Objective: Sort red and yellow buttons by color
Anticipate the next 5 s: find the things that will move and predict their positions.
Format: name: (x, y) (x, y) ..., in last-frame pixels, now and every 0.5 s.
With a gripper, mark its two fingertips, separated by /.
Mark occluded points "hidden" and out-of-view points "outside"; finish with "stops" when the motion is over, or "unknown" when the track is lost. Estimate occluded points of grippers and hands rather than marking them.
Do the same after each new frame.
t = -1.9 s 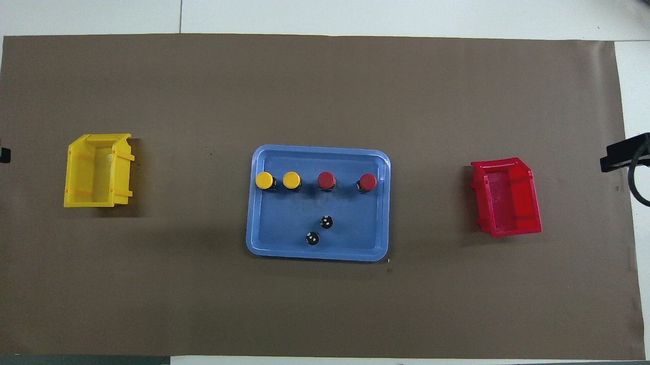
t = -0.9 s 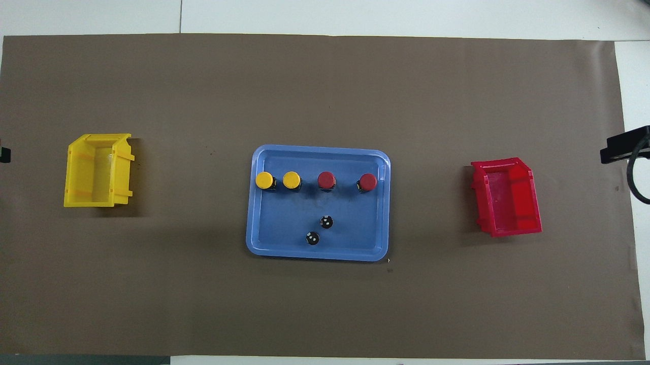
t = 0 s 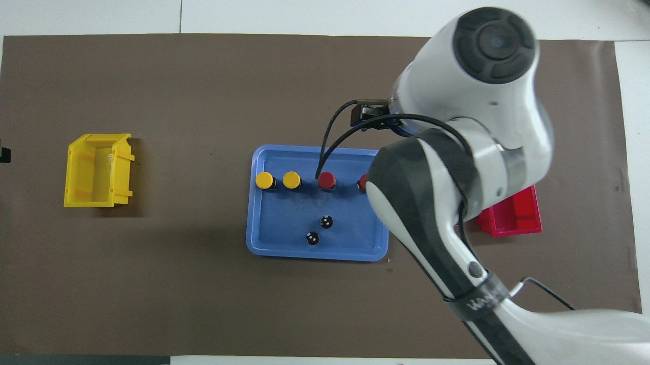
red button: (367, 182) hidden hidden hidden hidden hidden hidden (521, 198) (523, 209) (509, 214) (508, 215)
robot's left gripper: (2, 155)/outside (2, 155)/outside (4, 155)/outside (25, 153)/outside (11, 156)/outside (21, 156)/outside (51, 160)/outside (172, 159)/(124, 161) (253, 155)/(216, 161) (281, 170)/(246, 171) (277, 176)/(247, 177)
robot's right gripper: (419, 129)/(372, 125) (388, 152)/(348, 150) (381, 173)/(347, 174) (382, 178)/(353, 180) (378, 180)/(358, 181) (377, 179)/(361, 180) (465, 149)/(445, 150) (543, 196)/(524, 198) (542, 202)/(524, 204) (523, 210)/(506, 210) (522, 212)/(506, 213)

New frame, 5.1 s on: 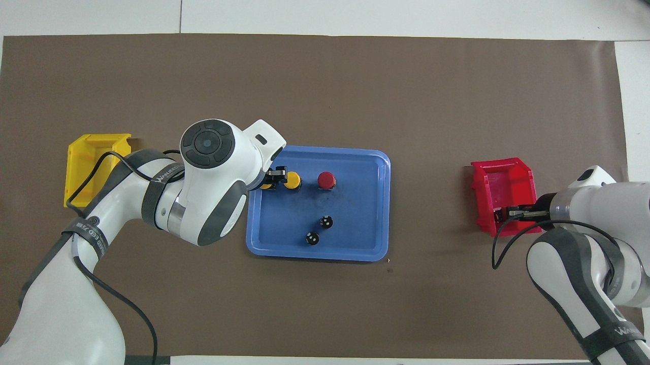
red button: (326, 180) (326, 180) (326, 180) (326, 180) (326, 180) hidden hidden hidden (460, 151) (519, 180) (507, 187)
yellow button: (265, 180) (265, 181) (228, 176) (135, 159) (83, 155) (85, 166) (92, 180) (94, 187) stops
robot's left gripper: (276, 178)/(246, 179) (271, 180)/(254, 181) (250, 176)/(232, 177) (140, 154)/(121, 154) (79, 149)/(59, 153) (83, 162)/(64, 165) (94, 176)/(76, 178) (99, 182)/(76, 184) (69, 153)/(32, 157) (52, 159)/outside (169, 129)/(123, 137)
robot's right gripper: (521, 212)/(505, 212) (527, 208)/(502, 209) (529, 166)/(497, 168) (419, 156)/(383, 154) (351, 170)/(319, 169) (344, 174)/(314, 175) (339, 178)/(315, 179) (343, 170)/(327, 170) (481, 146)/(460, 147) (542, 174)/(524, 176) (524, 183)/(507, 185)

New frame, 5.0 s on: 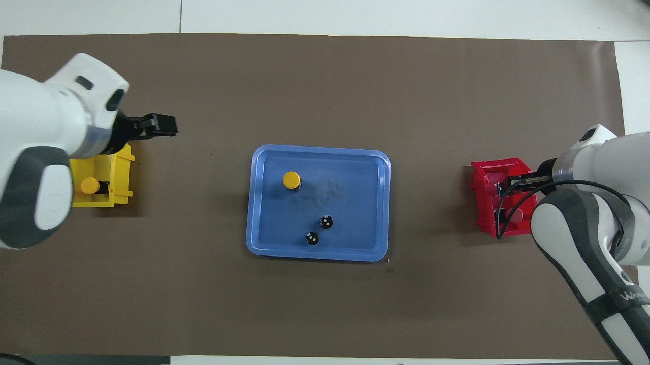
yellow button: (291, 180) (291, 180) (291, 180) (287, 178) (236, 157) (108, 135) (79, 139) (90, 149) (96, 153) stops
robot's left gripper: (166, 129)/(120, 137) (288, 150)/(250, 154) (311, 169)/(277, 171) (299, 176)/(283, 177) (242, 144)/(223, 147) (104, 124)/(85, 125) (80, 132)/(61, 134) (95, 142)/(78, 144) (100, 147)/(84, 150) (98, 137)/(59, 143) (82, 123)/(34, 125)
robot's right gripper: (524, 183)/(507, 185) (516, 184)/(500, 186) (513, 185)/(498, 187) (525, 182)/(495, 185) (575, 163)/(531, 167) outside/(617, 170) outside/(622, 170) outside/(618, 162) outside/(615, 163) outside/(620, 170) outside/(620, 169)

